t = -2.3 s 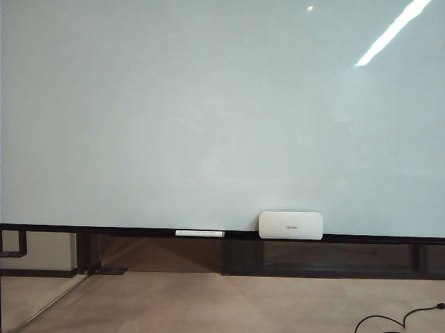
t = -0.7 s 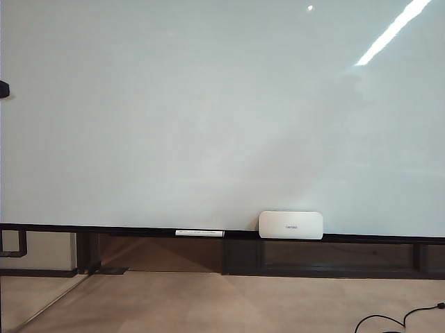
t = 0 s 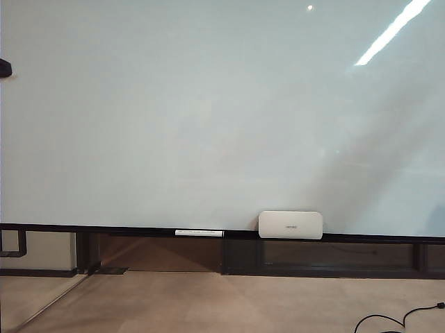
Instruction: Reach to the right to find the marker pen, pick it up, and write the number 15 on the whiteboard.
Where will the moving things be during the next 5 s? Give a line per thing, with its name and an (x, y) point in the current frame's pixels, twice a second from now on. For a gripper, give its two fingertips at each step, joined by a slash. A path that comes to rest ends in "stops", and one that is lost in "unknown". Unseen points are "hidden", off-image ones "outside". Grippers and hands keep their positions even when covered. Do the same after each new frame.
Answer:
robot's left gripper: (4, 63)/(4, 63) (10, 84)/(10, 84) (37, 109)/(37, 109) (75, 99)/(75, 99) (86, 103)/(86, 103) (83, 104)/(83, 104) (80, 106)/(80, 106) (79, 107)/(79, 107) stops

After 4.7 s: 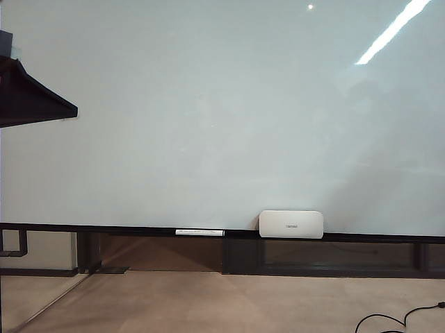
marker pen: hidden hidden hidden hidden hidden hidden hidden hidden hidden (320, 36) (280, 45)
robot's left gripper: (78, 109)/(78, 109) (78, 109)/(78, 109) (78, 109)/(78, 109) (78, 109)/(78, 109) (78, 109)/(78, 109) (90, 104)/(90, 104) (116, 86)/(116, 86) (126, 68)/(126, 68) outside outside outside
robot's right gripper: outside outside outside outside outside outside outside outside outside (385, 32)/(391, 34) (287, 48)/(293, 50)

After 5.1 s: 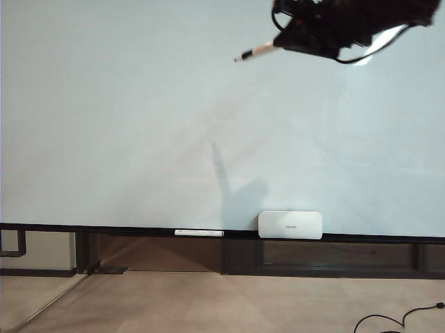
marker pen: (268, 47) (248, 23) (259, 28) (259, 28) (256, 27) (259, 28) (259, 38) (259, 39) (255, 61) (253, 83) (252, 95)
robot's right gripper: (278, 45)/(284, 47) (253, 24)/(259, 25) (262, 27)/(268, 28) (263, 33)/(269, 34) (257, 28)/(263, 28) (261, 26)/(267, 26) (261, 38)/(267, 38) (261, 39)/(267, 39) (259, 63)/(265, 63) (259, 93)/(264, 92) (259, 106)/(264, 106)

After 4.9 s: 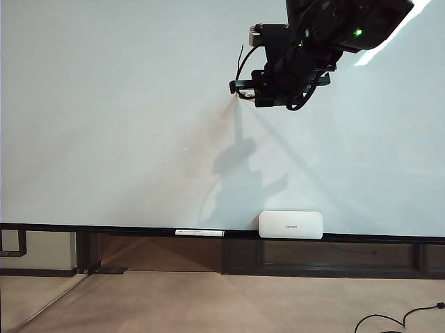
marker pen: (253, 96) (250, 92) (251, 59) (265, 39) (280, 22) (284, 33) (294, 35) (294, 35) (293, 35) (298, 35) (297, 38)
robot's right gripper: (259, 106)/(264, 106) (257, 108)/(262, 107) (249, 60)/(255, 59) (269, 47)/(275, 46) (283, 22)/(289, 21) (285, 34)/(291, 33) (296, 36)/(302, 35) (295, 28)/(301, 27) (295, 37)/(301, 36) (300, 37)/(306, 36) (299, 43)/(305, 42)

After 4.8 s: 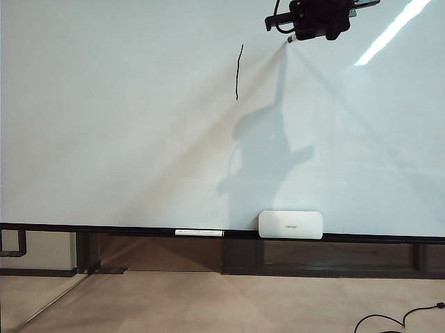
marker pen: (299, 36) (294, 41) (288, 47) (283, 49) (283, 50) (284, 59) (284, 71) (290, 72) (300, 72) (307, 76) (310, 114)
robot's right gripper: (301, 38)/(307, 37) (297, 49)/(303, 48) (291, 49)/(297, 48) (284, 51)/(290, 50) (285, 51)/(291, 50) (287, 62)/(293, 61) (288, 76)/(294, 75) (297, 77)/(303, 75) (309, 82)/(315, 80) (315, 86)/(321, 84) (318, 124)/(324, 123)

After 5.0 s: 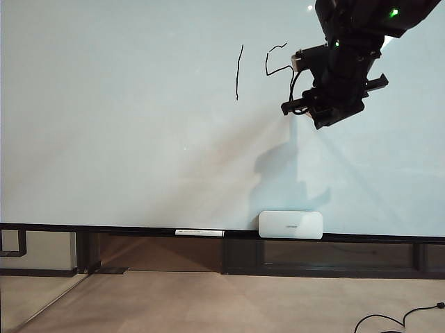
marker pen: (310, 114) (295, 110) (286, 108) hidden hidden hidden hidden hidden hidden (440, 20) (441, 40)
robot's right gripper: (318, 125)/(324, 123) (299, 119)/(305, 118) (291, 99)/(296, 98) outside outside outside outside outside outside outside outside

